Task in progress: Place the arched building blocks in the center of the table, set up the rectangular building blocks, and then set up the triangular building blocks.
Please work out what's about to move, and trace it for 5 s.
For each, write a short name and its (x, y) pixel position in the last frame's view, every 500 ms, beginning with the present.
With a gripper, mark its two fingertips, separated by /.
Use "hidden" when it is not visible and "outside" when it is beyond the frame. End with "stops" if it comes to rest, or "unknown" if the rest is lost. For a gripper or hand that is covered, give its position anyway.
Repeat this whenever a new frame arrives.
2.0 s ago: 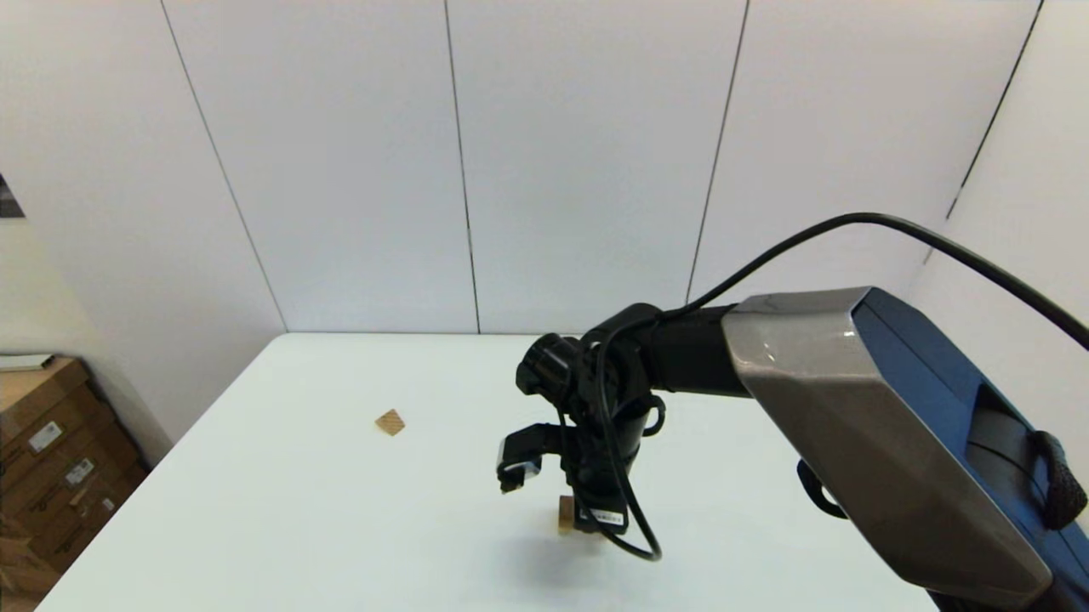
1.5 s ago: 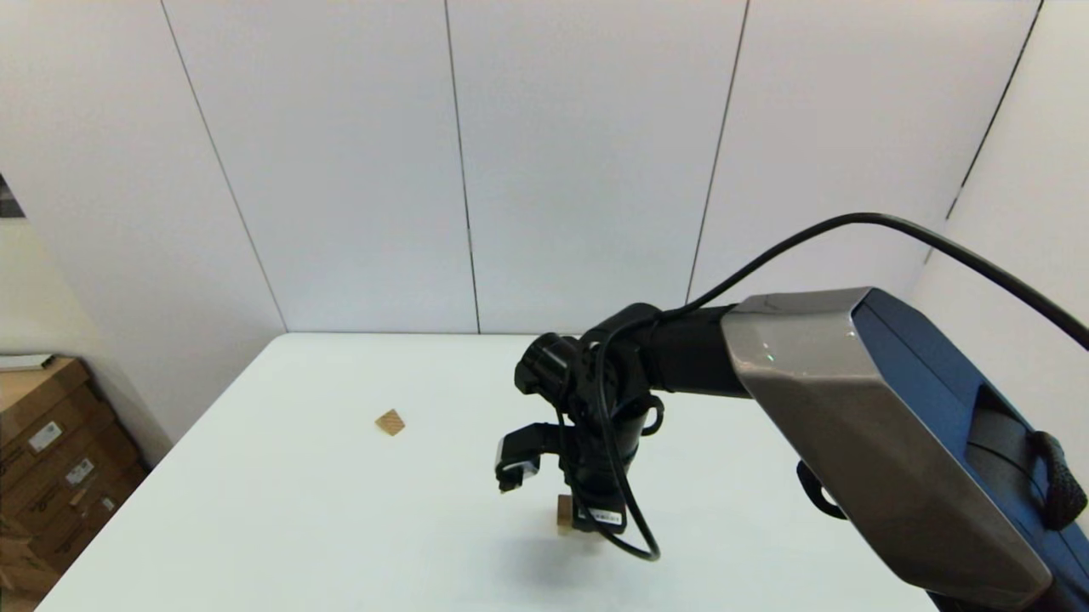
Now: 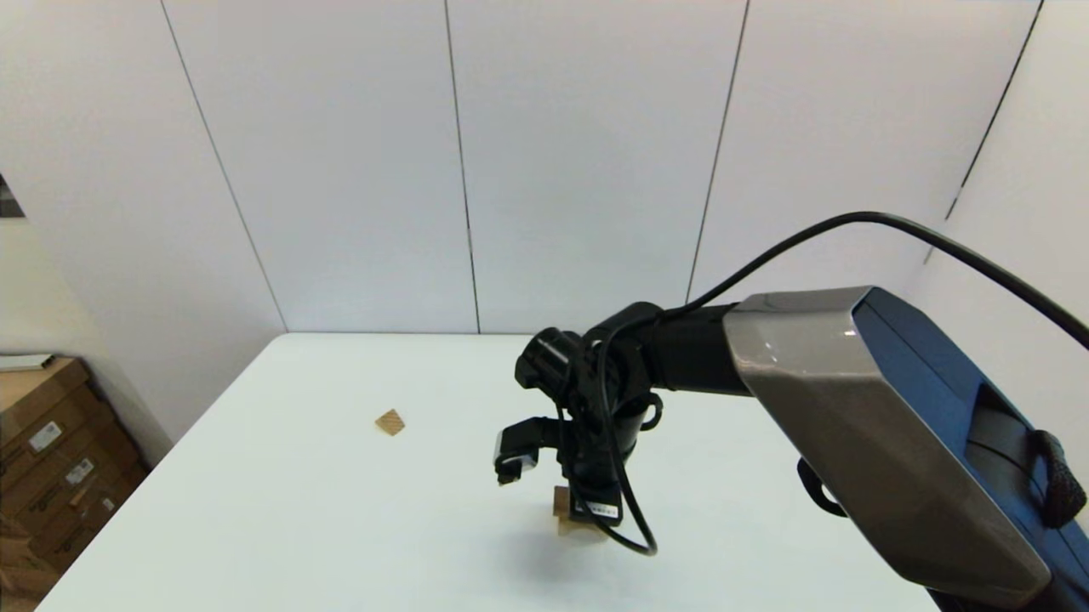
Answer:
robot's right gripper: (583, 509)/(583, 491) (585, 513)/(585, 495) (589, 509)/(589, 492) (590, 508)/(590, 490) (590, 513)/(590, 495) (588, 515)/(588, 498) (588, 514)/(588, 497) (586, 516)/(585, 498) (586, 514)/(585, 496) (586, 513)/(586, 495) (588, 531)/(587, 479)

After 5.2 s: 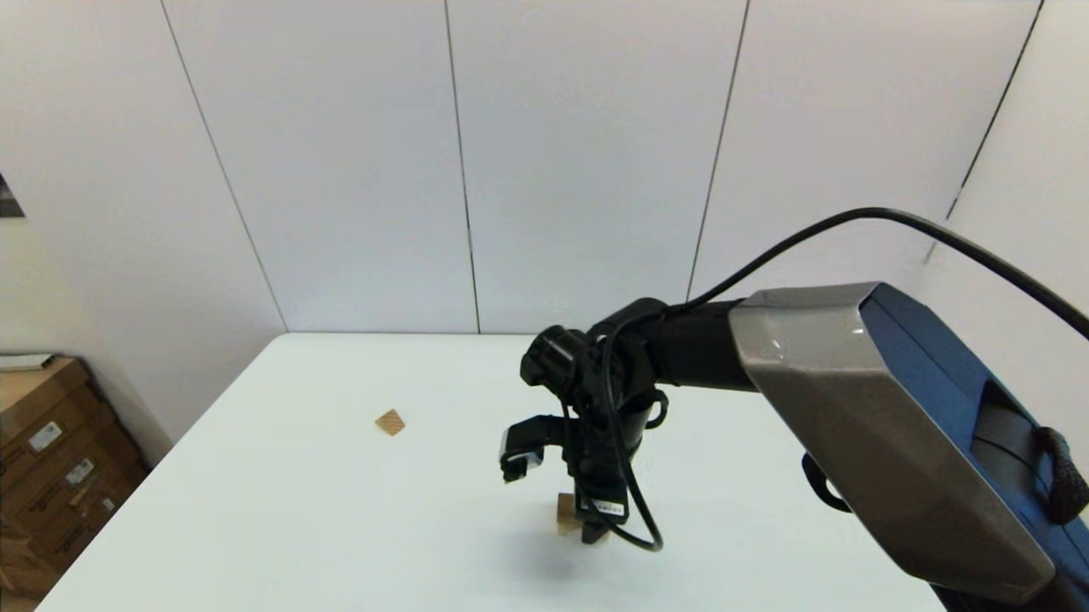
robot's right gripper: (589, 530)/(589, 469) (631, 431)/(640, 361) (831, 372)/(862, 284) outside outside outside outside outside outside outside outside

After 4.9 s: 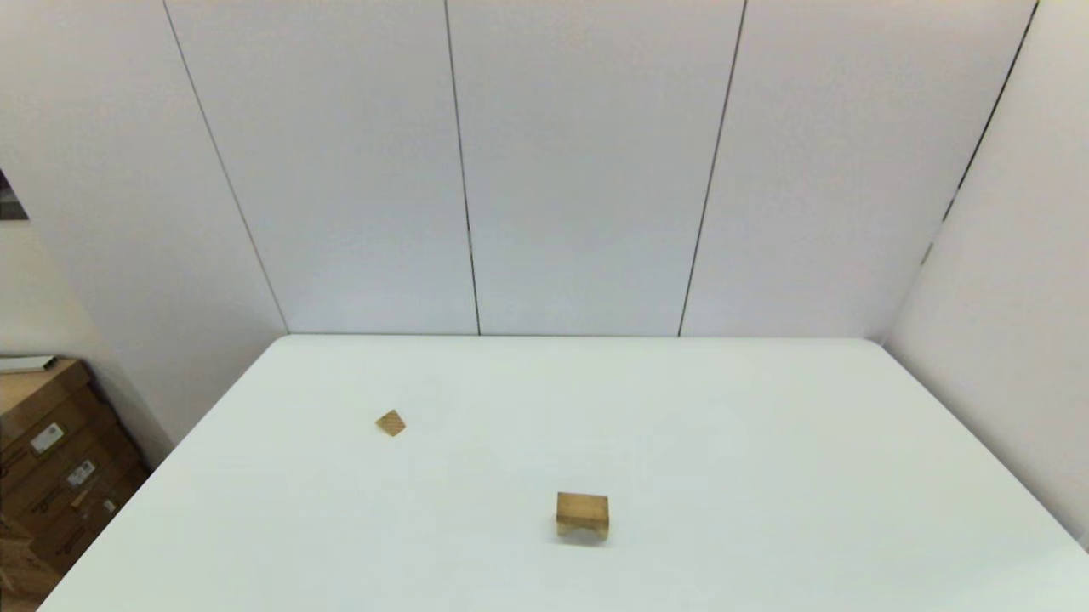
robot's left gripper: outside outside outside outside outside/(80, 516) (127, 387)/(229, 392) (217, 423)/(306, 390) (302, 430)/(368, 387) (336, 439)/(393, 398) (354, 439)/(405, 398) (350, 443)/(401, 401)

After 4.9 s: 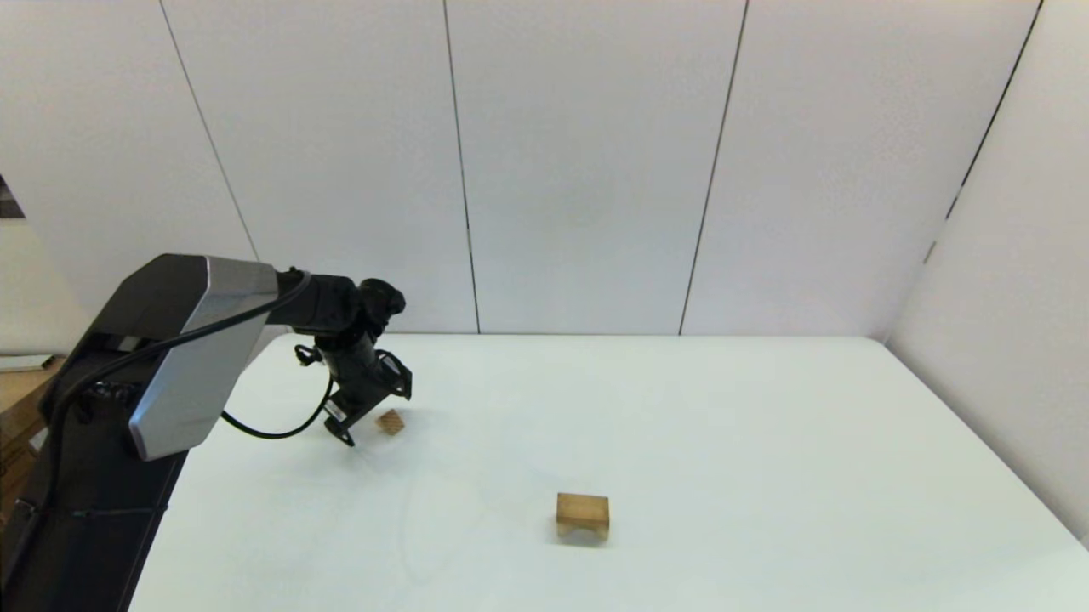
triangular wooden block: (390, 422) (390, 422) (390, 422) (379, 429) (373, 425) (366, 388) (361, 376) (369, 370) (413, 380) (451, 394) hidden
robot's left gripper: (352, 440)/(403, 398) (349, 449)/(401, 409) (355, 445)/(399, 412) (373, 433)/(383, 425) (366, 428)/(377, 421) (358, 387)/(372, 384) (344, 359)/(357, 364) (361, 366)/(366, 378) (402, 371)/(399, 386) (472, 395)/(468, 412) (535, 442)/(532, 459)

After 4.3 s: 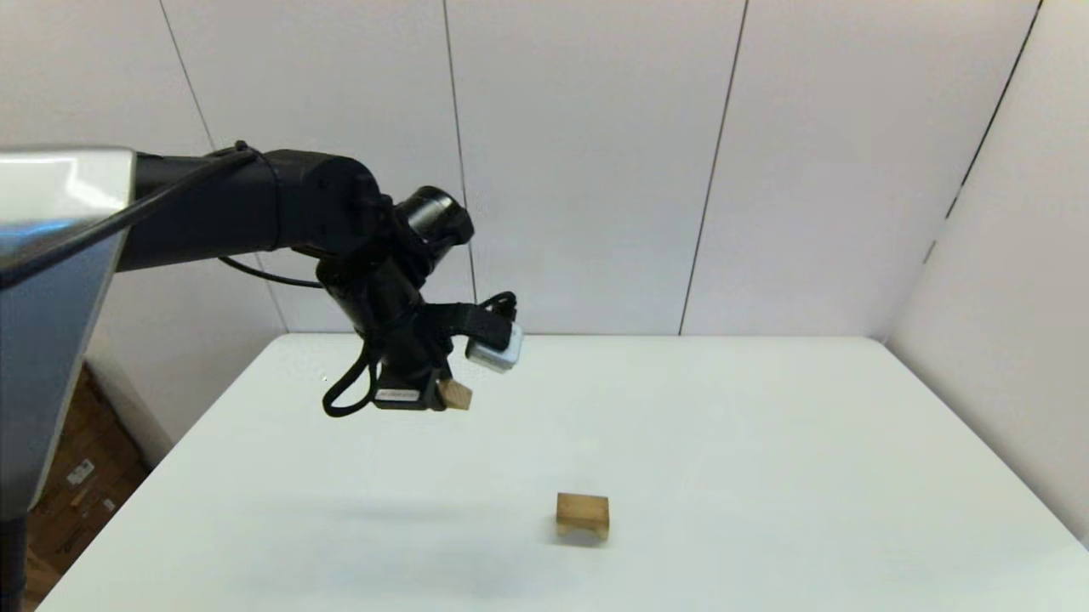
triangular wooden block: (451, 394) hidden hidden hidden hidden (593, 494) (583, 492) (580, 494) stops
robot's left gripper: (446, 387)/(442, 403) (516, 423)/(512, 440) (553, 472)/(554, 490) (560, 485)/(562, 503) (575, 496)/(578, 513) (586, 483)/(589, 499) (577, 481)/(578, 497) (574, 485)/(576, 501) stops

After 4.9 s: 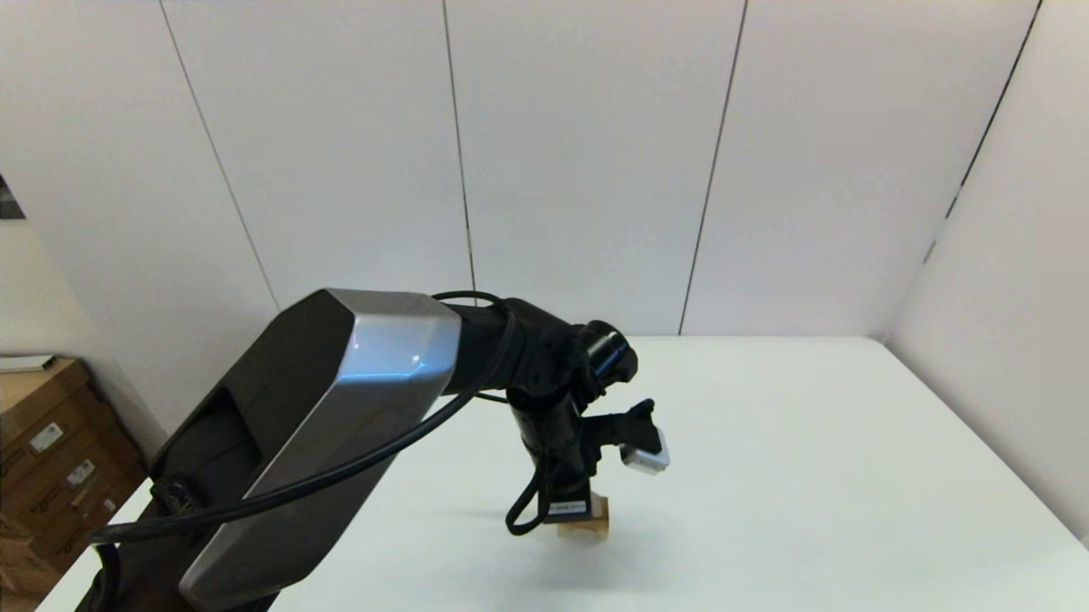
robot's left gripper: (575, 493)/(577, 509) (577, 493)/(578, 510) (579, 494)/(580, 511) (579, 485)/(581, 519) (578, 457)/(585, 520) (507, 300)/(526, 370) (209, 208)/(273, 288) outside/(14, 499) outside outside outside

